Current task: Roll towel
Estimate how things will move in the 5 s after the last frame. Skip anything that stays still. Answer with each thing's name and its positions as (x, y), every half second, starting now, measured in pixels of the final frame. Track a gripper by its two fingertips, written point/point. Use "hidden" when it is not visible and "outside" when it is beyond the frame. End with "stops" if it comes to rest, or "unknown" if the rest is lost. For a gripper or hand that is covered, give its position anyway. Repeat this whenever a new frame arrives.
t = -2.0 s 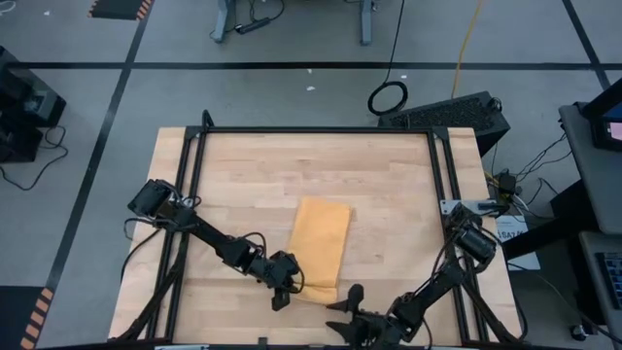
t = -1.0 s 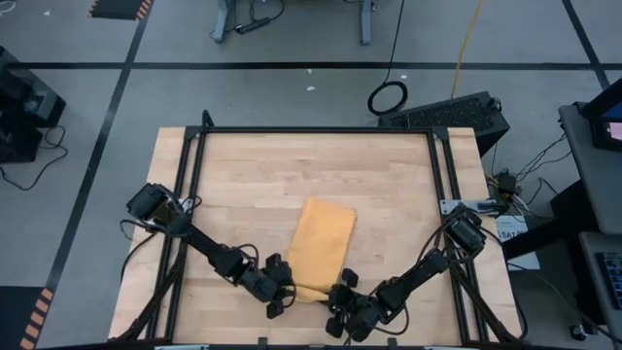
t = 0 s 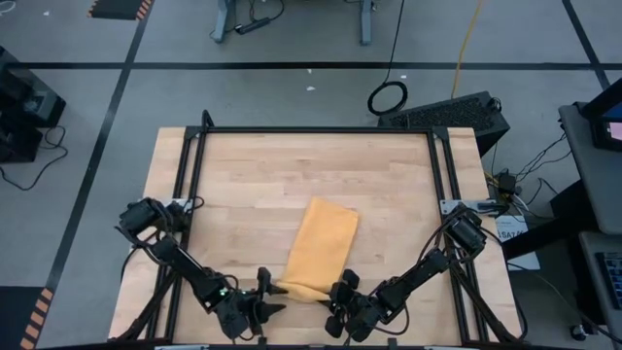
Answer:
robot's left gripper: (289, 294)/(286, 307) (291, 282)/(287, 295) (294, 280)/(290, 292) (293, 286)/(292, 288) (291, 289)/(290, 291) (292, 289)/(291, 291) (294, 286)/(293, 288) (298, 283)/(297, 290) (299, 281)/(294, 299) (299, 280)/(295, 293) (288, 295)/(288, 297)
robot's right gripper: (321, 300)/(321, 298) (321, 300)/(322, 298) (321, 302)/(322, 300) (326, 312)/(328, 300) (331, 326)/(334, 306) (318, 311)/(322, 293) (322, 307)/(327, 290) (326, 300)/(329, 290) (328, 299)/(330, 293) (328, 301)/(330, 295) (323, 300)/(323, 294)

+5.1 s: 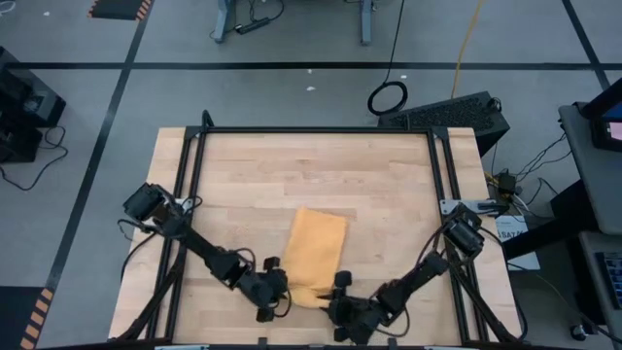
robot's left gripper: (287, 295)/(287, 297) (284, 302)/(284, 304) (285, 304)/(285, 306) (286, 303)/(286, 305) (290, 300)/(290, 301) (288, 301)/(288, 304) (289, 301)/(289, 303) (289, 301)/(289, 303) (283, 289)/(282, 300) (285, 300)/(280, 323) (286, 299)/(280, 315)
robot's right gripper: (320, 299)/(321, 293) (317, 299)/(318, 292) (321, 313)/(322, 298) (332, 328)/(333, 310) (318, 310)/(320, 295) (320, 312)/(320, 304) (324, 314)/(328, 295) (318, 302)/(319, 295) (319, 302)/(321, 298) (318, 307)/(319, 304) (317, 307)/(318, 304)

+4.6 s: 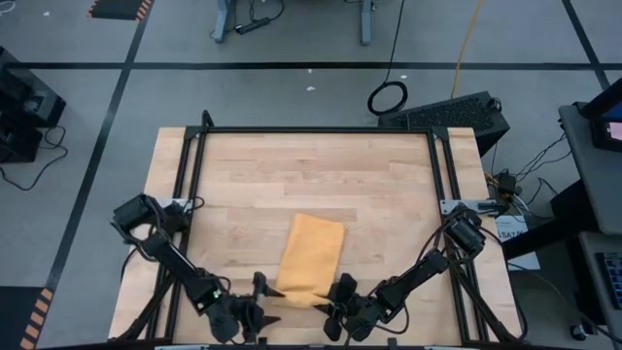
orange towel: (310, 261) (312, 262) (314, 263) (316, 263) (318, 259) (319, 256) (321, 252) (320, 251) (319, 249) (319, 253) (320, 257)
robot's left gripper: (285, 299)/(280, 322) (286, 300)/(282, 315) (288, 294)/(284, 308) (290, 296)/(290, 298) (293, 296)/(293, 298) (299, 284)/(298, 286) (300, 283)/(300, 285) (300, 282)/(300, 285) (288, 275)/(286, 287) (288, 282)/(284, 296) (292, 286)/(288, 296)
robot's right gripper: (318, 307)/(319, 304) (317, 307)/(318, 304) (317, 307)/(318, 304) (319, 318)/(321, 311) (331, 330)/(331, 309) (325, 313)/(328, 294) (323, 299)/(325, 283) (326, 288)/(328, 281) (323, 287)/(324, 284) (321, 291)/(322, 288) (318, 299)/(319, 297)

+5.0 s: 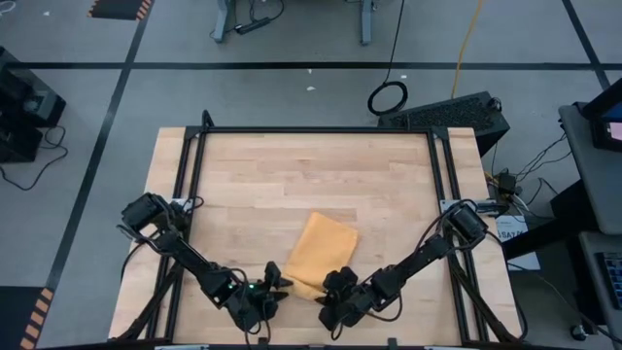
orange towel: (320, 257) (320, 257) (320, 258) (318, 259) (312, 257) (307, 255) stops
robot's left gripper: (292, 286)/(288, 296) (295, 277)/(288, 292) (293, 279)/(288, 288) (284, 283)/(283, 286) (282, 285)/(281, 288) (282, 282)/(281, 285) (284, 282)/(283, 284) (287, 274)/(285, 283) (278, 269)/(273, 283) (281, 273)/(276, 286) (284, 262)/(278, 282)
robot's right gripper: (318, 299)/(319, 297) (317, 300)/(318, 298) (317, 300)/(318, 298) (322, 312)/(324, 295) (317, 313)/(318, 293) (314, 299)/(316, 280) (315, 293)/(317, 278) (318, 290)/(320, 283) stops

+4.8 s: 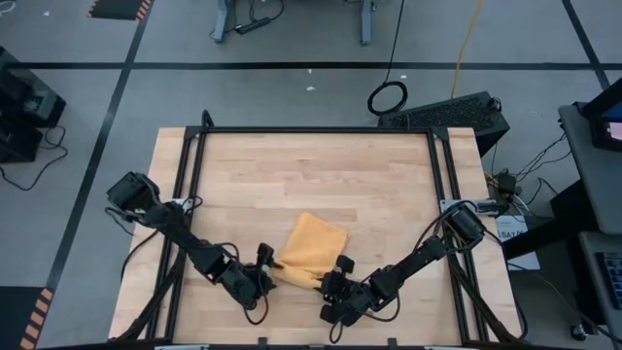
orange towel: (310, 252) (309, 254) (308, 257) (304, 261) (305, 256) (300, 252) (299, 251) (298, 251) (298, 251) (296, 255) (294, 259)
robot's left gripper: (283, 269)/(276, 286) (284, 263)/(279, 280) (278, 282)/(277, 284) (275, 285)/(275, 287) (279, 278)/(278, 280) (279, 278)/(278, 280) (278, 278)/(278, 280) (280, 275)/(280, 278) (280, 268)/(276, 280) stops
robot's right gripper: (318, 287)/(319, 281) (318, 287)/(319, 281) (317, 293)/(318, 284) (324, 314)/(323, 296) (316, 299)/(317, 284) (315, 290)/(317, 274) (314, 285)/(315, 268) (313, 282)/(314, 267) (314, 279)/(315, 273) stops

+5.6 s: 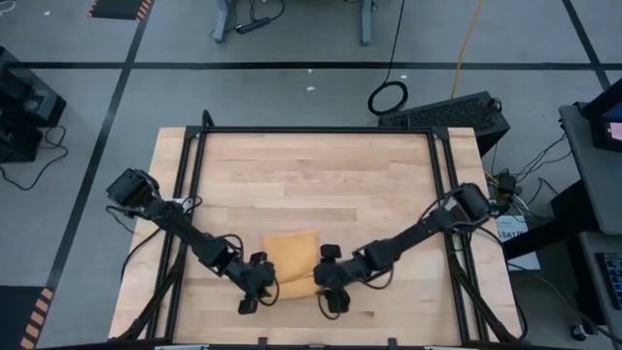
orange towel: (292, 264) (294, 264) (294, 263) (294, 260) (294, 259) (294, 256) (294, 253) (296, 253) (296, 257) (295, 267) (293, 276)
robot's left gripper: (271, 292)/(270, 296) (273, 290)/(272, 293) (273, 289)/(273, 293) (276, 283)/(276, 287) (269, 278)/(268, 291) (273, 274)/(271, 292) (276, 273)/(272, 296) (278, 263)/(276, 285) (279, 267)/(279, 272) (272, 287)/(272, 291) (272, 291)/(272, 295)
robot's right gripper: (316, 293)/(314, 278) (316, 307)/(313, 290) (313, 298)/(309, 282) (310, 286)/(309, 277) (308, 283)/(308, 280) (308, 279)/(308, 275) (308, 278)/(308, 275) (308, 279)/(309, 276) (311, 282)/(311, 273) (324, 297)/(324, 280) (319, 314)/(318, 296)

